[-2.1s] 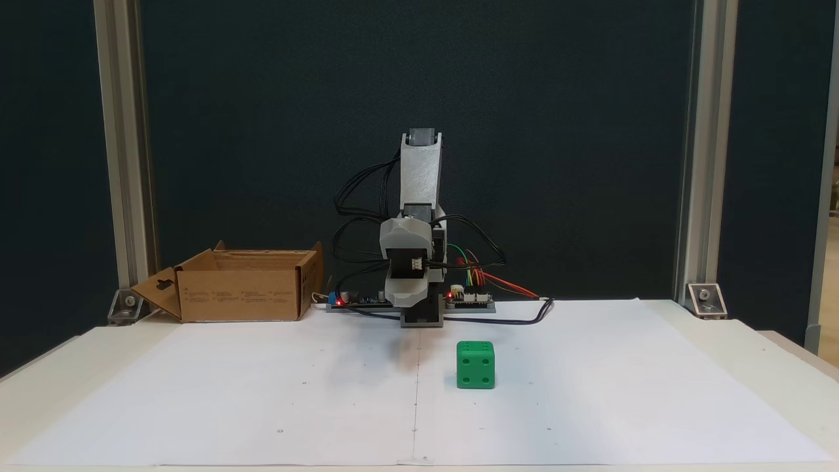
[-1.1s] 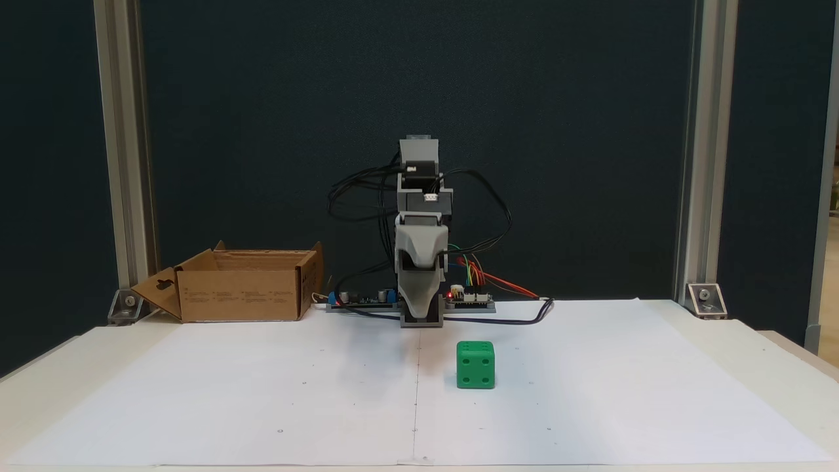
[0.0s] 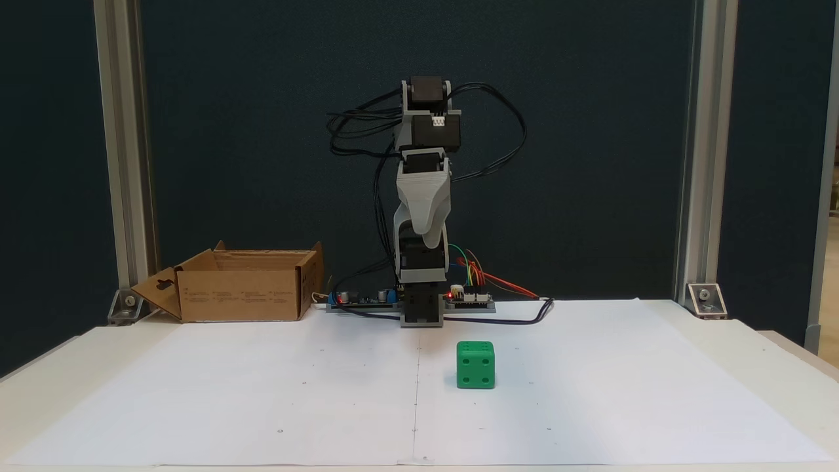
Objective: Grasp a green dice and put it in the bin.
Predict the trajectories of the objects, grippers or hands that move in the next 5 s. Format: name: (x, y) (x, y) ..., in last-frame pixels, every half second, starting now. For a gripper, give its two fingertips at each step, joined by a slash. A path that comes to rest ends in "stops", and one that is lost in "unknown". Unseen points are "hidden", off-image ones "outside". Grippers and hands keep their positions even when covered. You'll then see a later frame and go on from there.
gripper: (423, 245)/(433, 249) (444, 256)/(454, 255) (472, 276)/(478, 272) (471, 284)/(478, 279) (475, 310)/(482, 299) (479, 312)/(486, 303) (482, 327)/(488, 317) (479, 334)/(485, 322) (478, 354)/(484, 338) (475, 373)/(482, 353) (473, 381)/(480, 359)

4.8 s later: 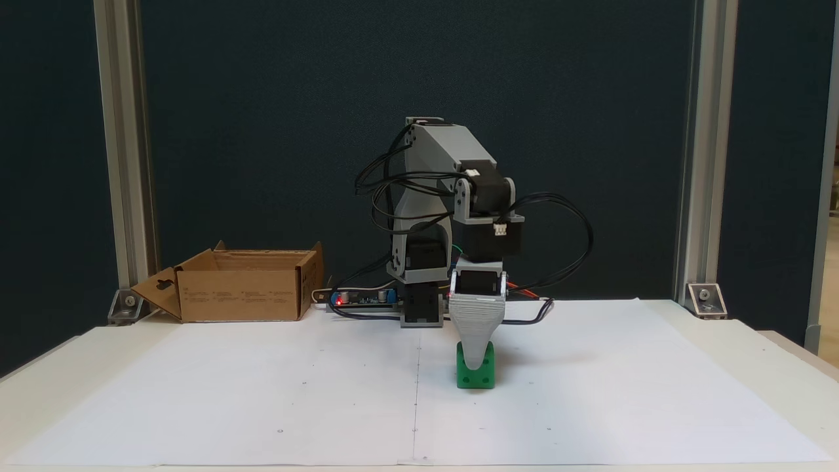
green dice: (476, 364) (476, 364) (476, 364) (476, 364) (476, 364) (476, 364) (475, 363) (473, 360) (458, 302) (409, 218) (319, 212)
gripper: (473, 379)/(481, 358) (472, 388)/(477, 365) (470, 390)/(474, 366) (468, 396)/(473, 371) (466, 396)/(472, 372) (467, 396)/(472, 372) (469, 394)/(473, 374) (468, 387)/(471, 375) (458, 357)/(463, 348) (391, 241)/(407, 240) (305, 235)/(328, 236)

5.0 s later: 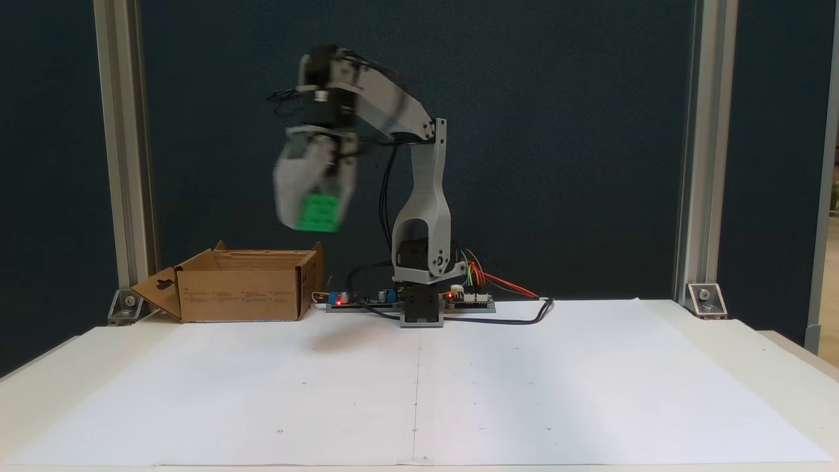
green dice: (319, 212) (249, 232) (241, 254) hidden hidden hidden hidden hidden hidden hidden hidden
gripper: (305, 235)/(328, 236) (226, 238)/(250, 241) (219, 259)/(240, 263) (210, 262)/(246, 268) (182, 170)/(222, 197) (251, 140)/(295, 183) (361, 232)/(383, 264) (380, 216)/(395, 265) (385, 210)/(397, 266) (390, 221)/(401, 275) (395, 200)/(404, 257)

